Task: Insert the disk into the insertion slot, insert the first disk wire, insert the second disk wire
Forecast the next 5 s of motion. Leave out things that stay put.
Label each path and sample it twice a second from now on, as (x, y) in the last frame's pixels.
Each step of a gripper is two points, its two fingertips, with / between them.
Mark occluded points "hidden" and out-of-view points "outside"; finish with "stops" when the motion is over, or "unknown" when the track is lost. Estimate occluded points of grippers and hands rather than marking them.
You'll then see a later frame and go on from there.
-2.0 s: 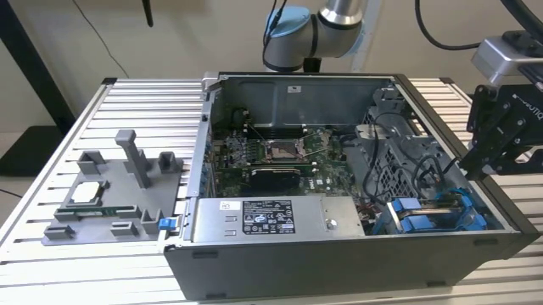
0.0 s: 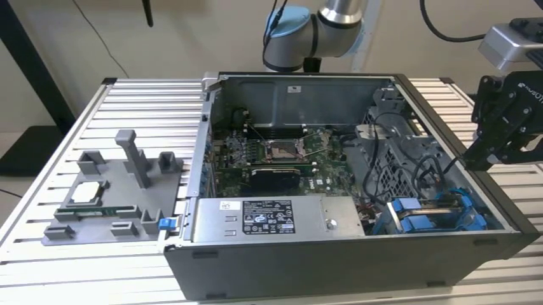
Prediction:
gripper: (464, 132)/(500, 182) (465, 132)/(500, 181) (464, 133)/(499, 182) (464, 133)/(499, 182) (464, 133)/(499, 182) (464, 134)/(498, 182) (462, 135)/(496, 183) (460, 133)/(492, 182) (460, 132)/(492, 182) (468, 161)/(468, 161) (467, 160)/(467, 160)

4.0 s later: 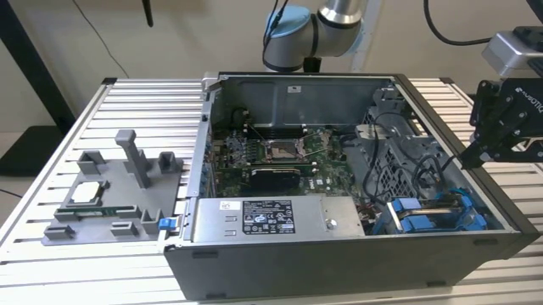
black disk cable: (439, 171) (439, 171) (437, 170) (431, 168) (426, 166) (421, 164) (419, 169) (417, 174) (416, 177) stops
gripper: (460, 132)/(492, 182) (468, 161)/(468, 161) (467, 160)/(467, 160) (461, 157)/(461, 157) (451, 155)/(451, 155) (441, 155)/(441, 155) (430, 157)/(430, 157) (426, 163)/(426, 163) (428, 170)/(428, 170) (428, 176)/(428, 176) (430, 181)/(430, 181)

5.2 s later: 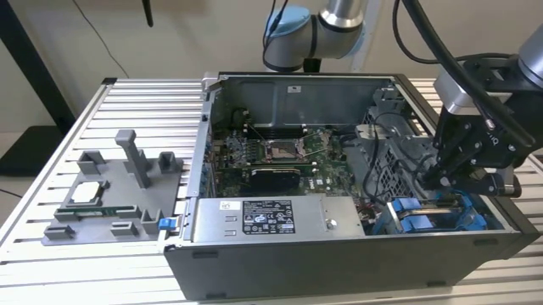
gripper: (432, 182)/(432, 182) (435, 184)/(435, 184) (435, 185)/(435, 185) (436, 185)/(436, 185) (440, 186)/(440, 186) (438, 188)/(438, 188) (437, 189)/(437, 189) (437, 191)/(437, 191) stops

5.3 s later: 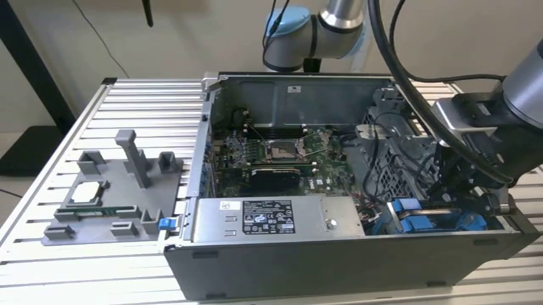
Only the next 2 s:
gripper: (436, 197)/(436, 197) (428, 168)/(454, 222) (434, 159)/(461, 214) (440, 148)/(470, 204) (445, 140)/(477, 197)

